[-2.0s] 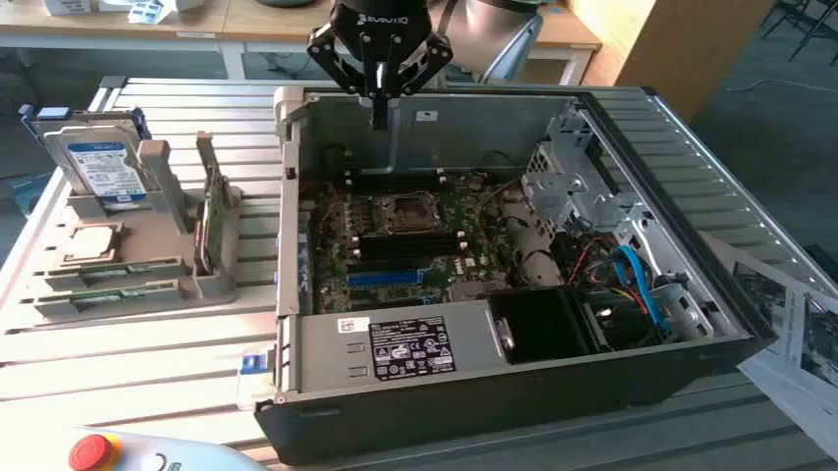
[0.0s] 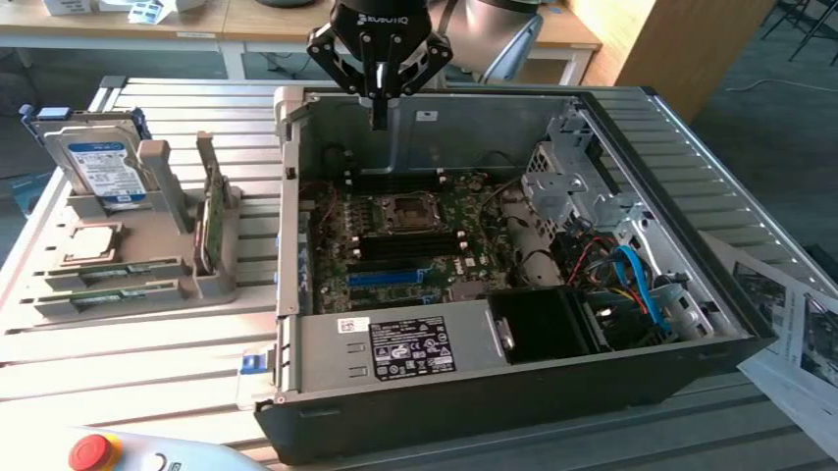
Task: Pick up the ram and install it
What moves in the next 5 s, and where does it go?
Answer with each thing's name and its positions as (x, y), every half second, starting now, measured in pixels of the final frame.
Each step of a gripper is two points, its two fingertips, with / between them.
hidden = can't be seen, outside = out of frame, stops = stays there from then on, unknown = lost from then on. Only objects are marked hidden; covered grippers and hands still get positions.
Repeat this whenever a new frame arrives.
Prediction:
gripper: (376, 126)/(376, 126) (373, 126)/(373, 126) (367, 126)/(366, 126) (358, 126)/(357, 126) (347, 126)/(346, 126) (335, 126)/(335, 126) (324, 126)/(324, 126) (314, 127)/(313, 127) (303, 127)/(303, 127) (295, 127)/(294, 127) (287, 127)/(286, 127)

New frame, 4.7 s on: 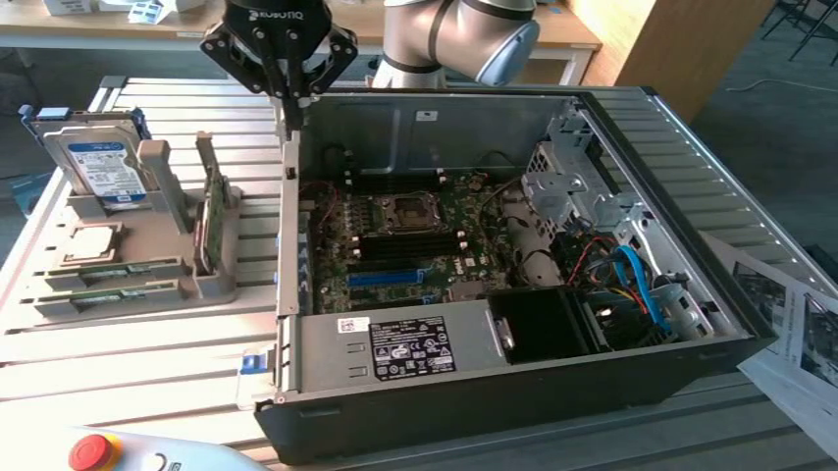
gripper: (291, 127)/(291, 127) (283, 127)/(283, 127) (274, 127)/(274, 127) (267, 128)/(267, 128) (262, 128)/(262, 128) (254, 128)/(254, 128) (244, 128)/(244, 128) (234, 129)/(234, 129) (224, 129)/(224, 129) (212, 129)/(212, 129) (199, 130)/(199, 130)

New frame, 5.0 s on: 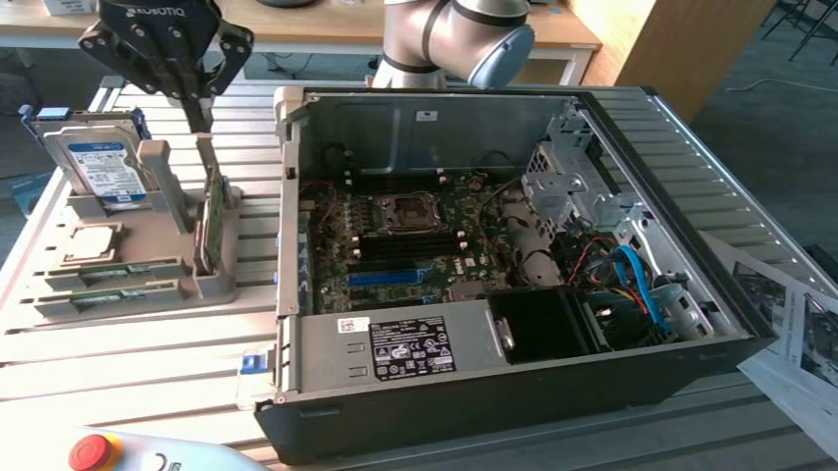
gripper: (199, 130)/(199, 130) (185, 130)/(185, 130) (169, 130)/(169, 130) (154, 131)/(153, 131) (137, 131)/(137, 131) (118, 132)/(118, 132) (101, 132)/(101, 132) (86, 133)/(86, 133) (74, 133)/(74, 133) stops

